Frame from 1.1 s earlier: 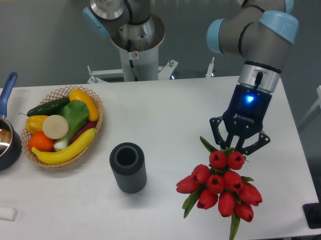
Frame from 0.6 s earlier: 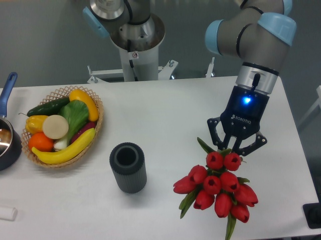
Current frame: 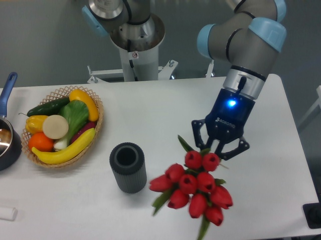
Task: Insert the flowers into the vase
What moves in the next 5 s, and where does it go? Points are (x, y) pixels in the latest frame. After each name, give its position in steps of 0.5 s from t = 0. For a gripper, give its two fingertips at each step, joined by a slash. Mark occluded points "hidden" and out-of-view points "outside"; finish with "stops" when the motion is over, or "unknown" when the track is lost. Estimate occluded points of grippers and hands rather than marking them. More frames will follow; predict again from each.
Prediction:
red tulip bouquet: (193, 185) (158, 155) (123, 125) (105, 121) (106, 132) (112, 143) (115, 147) (116, 151) (113, 160) (112, 157) (120, 151)
gripper: (206, 171)/(204, 170) (164, 158)/(163, 157) (130, 132)/(129, 131) (117, 132)/(116, 131) (117, 139)/(116, 138) (120, 150)/(119, 148) (122, 154)/(120, 151) (123, 156)/(120, 152) (127, 161)/(119, 149) (142, 167)/(122, 142) (167, 167)/(143, 144)

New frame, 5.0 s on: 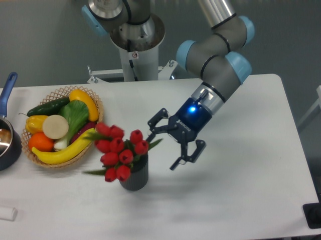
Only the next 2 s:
red tulip bouquet: (120, 151) (128, 116) stops
dark grey ribbed vase: (133, 166) (140, 155) (138, 157) stops
gripper: (167, 167)/(143, 144) (206, 155)/(177, 138) (214, 149)/(186, 134) (232, 140)/(202, 129) (276, 86)/(245, 81)

